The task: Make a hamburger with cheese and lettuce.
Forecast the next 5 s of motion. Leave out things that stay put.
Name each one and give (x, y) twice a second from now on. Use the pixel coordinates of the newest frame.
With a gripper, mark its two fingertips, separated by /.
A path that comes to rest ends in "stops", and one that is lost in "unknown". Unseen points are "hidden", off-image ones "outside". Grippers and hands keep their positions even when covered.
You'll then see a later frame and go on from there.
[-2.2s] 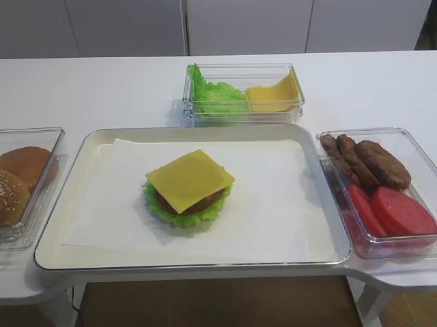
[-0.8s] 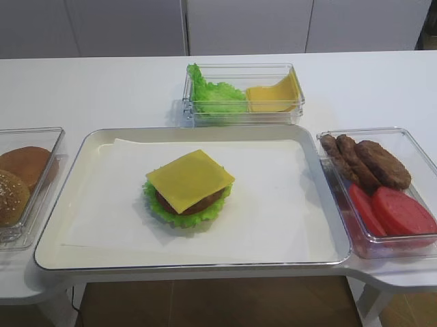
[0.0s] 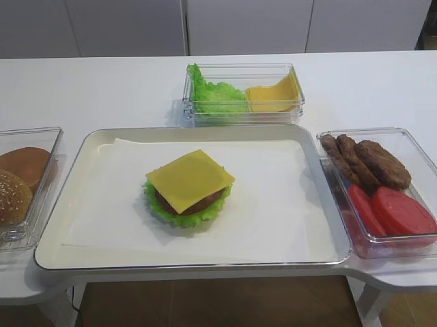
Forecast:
sesame top bun: (4, 198) (3, 198) (3, 198) (2, 198) (1, 198) (1, 196) (2, 194) hidden (38, 86) (73, 91) (132, 101)
robot's left gripper: outside outside outside outside outside outside outside outside outside (55, 59)/(56, 58) (120, 50)/(121, 48)

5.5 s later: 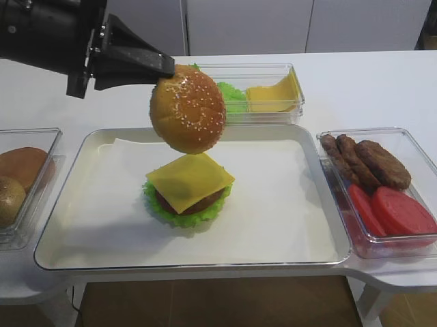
sesame top bun: (188, 110) (192, 125) (193, 136) (194, 145) (194, 154) (194, 159) (189, 155) (189, 156) (191, 170) stops
lettuce, patty and cheese stack: (189, 189) (189, 189) (189, 189) (189, 189) (189, 189) (189, 189) (189, 189) (189, 189) (194, 197) stops
white paper sheet: (195, 198) (195, 198) (195, 198) (195, 198) (195, 198) (195, 198) (195, 198) (195, 198) (200, 203) stops
robot's left gripper: (169, 75)/(169, 74) (189, 97)/(190, 95) (175, 107)/(176, 106) (174, 115)/(175, 113) (175, 123)/(176, 121) (176, 132)/(177, 130) (171, 128)/(172, 127) (170, 128)/(170, 127) (168, 147)/(169, 146) (168, 146)/(169, 144) (169, 144)/(170, 141)

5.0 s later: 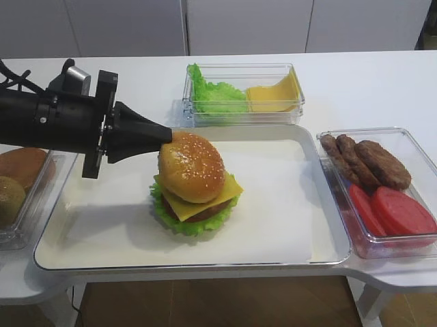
sesame top bun: (192, 167) (192, 170) (193, 174) (202, 180) (204, 183) (204, 185) (203, 186) (208, 188) (211, 185) (212, 183) (214, 179)
lettuce, patty and cheese stack: (195, 198) (197, 200) (199, 202) (209, 207) (212, 208) (212, 208) (213, 208) (217, 209) stops
white paper sheet: (201, 204) (203, 205) (205, 206) (215, 210) (217, 211) (218, 211) (218, 211) (223, 212) stops
robot's left gripper: (169, 142)/(170, 139) (168, 145)/(169, 142) (167, 151)/(169, 146) (173, 159)/(176, 151) (174, 164)/(180, 150) (173, 170)/(181, 152) (177, 174)/(187, 158) (182, 178)/(192, 162) (186, 171)/(196, 155) (189, 165)/(196, 154) (193, 161)/(196, 155)

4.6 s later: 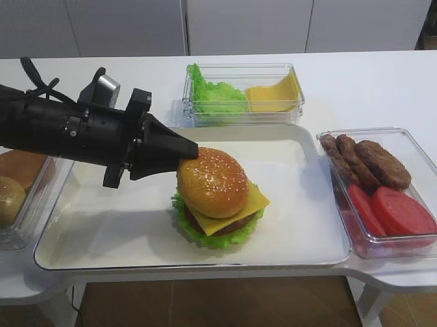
sesame top bun: (212, 183) (214, 177) (216, 168) (220, 166) (222, 172) (220, 177) (220, 180) (221, 184) (220, 189) stops
lettuce, patty and cheese stack: (218, 209) (218, 209) (218, 209) (218, 209) (219, 210) (220, 210) (223, 212) (227, 213) stops
white paper sheet: (224, 212) (224, 212) (224, 212) (224, 212) (225, 212) (226, 212) (229, 214) (232, 215) stops
robot's left gripper: (190, 164)/(195, 155) (196, 154)/(198, 149) (199, 145)/(201, 141) (205, 143)/(207, 138) (204, 150)/(206, 146) (202, 154)/(204, 150) (199, 158)/(203, 151) (191, 170)/(200, 158) (189, 173)/(201, 156) (184, 175)/(201, 152) (180, 173)/(198, 152)

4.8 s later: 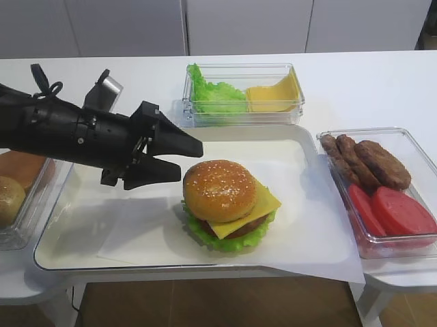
robot's left gripper: (182, 174)/(200, 152) (176, 172)/(195, 152) (172, 171)/(192, 153) (146, 161)/(170, 150) (133, 186)/(162, 182) (137, 192)/(167, 190) (144, 194)/(174, 191) (144, 194)/(174, 191) (144, 196)/(174, 193) (143, 197)/(174, 193) (149, 197)/(179, 194)

